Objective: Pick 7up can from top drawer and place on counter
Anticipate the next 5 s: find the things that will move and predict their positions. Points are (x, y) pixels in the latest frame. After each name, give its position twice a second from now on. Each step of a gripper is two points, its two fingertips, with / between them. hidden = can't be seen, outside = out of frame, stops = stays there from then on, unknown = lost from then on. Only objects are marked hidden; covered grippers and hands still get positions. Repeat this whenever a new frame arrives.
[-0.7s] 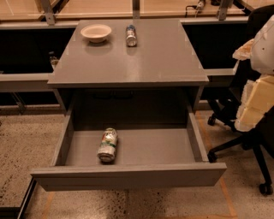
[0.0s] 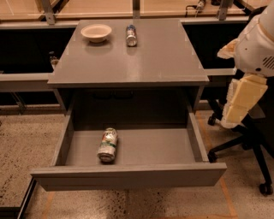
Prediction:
white robot gripper with yellow fingers: (227, 124)/(219, 54) (189, 118)/(185, 59) (164, 115)/(165, 64) (149, 115)/(158, 72) (136, 118)/(156, 85) (124, 117)/(149, 92) (120, 115)/(148, 93) (117, 117)/(146, 97) (105, 128)/(138, 114) (92, 140)/(130, 130) (90, 146)/(121, 138)

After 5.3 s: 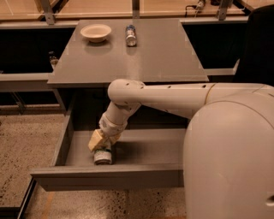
white and green 7up can: (104, 149) (104, 149) (105, 148) (112, 136) (128, 109) (142, 82) (151, 54) (143, 48) (137, 35) (137, 36) (137, 39)
white robot gripper with yellow fingers: (92, 149)/(114, 142) (92, 150)/(113, 143) (94, 146)/(113, 140) (101, 133)/(117, 127) (117, 105)/(129, 97) (131, 78)/(141, 67) (140, 51)/(150, 39) (133, 46)/(142, 33) (126, 34)/(135, 21) (127, 35)/(137, 21) (128, 39)/(138, 25)

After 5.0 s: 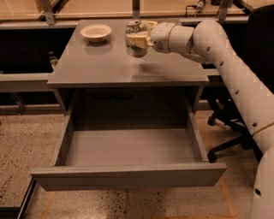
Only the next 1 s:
white and green 7up can: (137, 39) (137, 43) (137, 47)
white robot gripper with yellow fingers: (128, 39)/(138, 25) (128, 43)/(139, 29) (128, 49)/(139, 33)

